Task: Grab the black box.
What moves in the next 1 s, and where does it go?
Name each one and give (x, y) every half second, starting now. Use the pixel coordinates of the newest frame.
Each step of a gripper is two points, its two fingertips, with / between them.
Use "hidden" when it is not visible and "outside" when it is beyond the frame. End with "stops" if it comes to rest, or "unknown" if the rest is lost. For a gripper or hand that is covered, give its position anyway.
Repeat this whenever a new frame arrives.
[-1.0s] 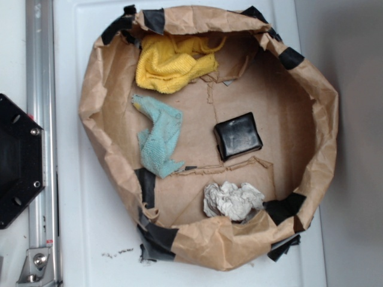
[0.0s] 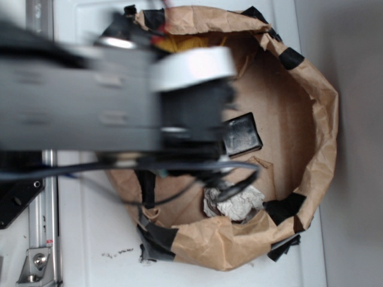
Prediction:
black box: (238, 136) hidden (229, 133)
black robot gripper: (194, 154)/(200, 105) (239, 149)/(248, 102) (226, 146)/(241, 108)

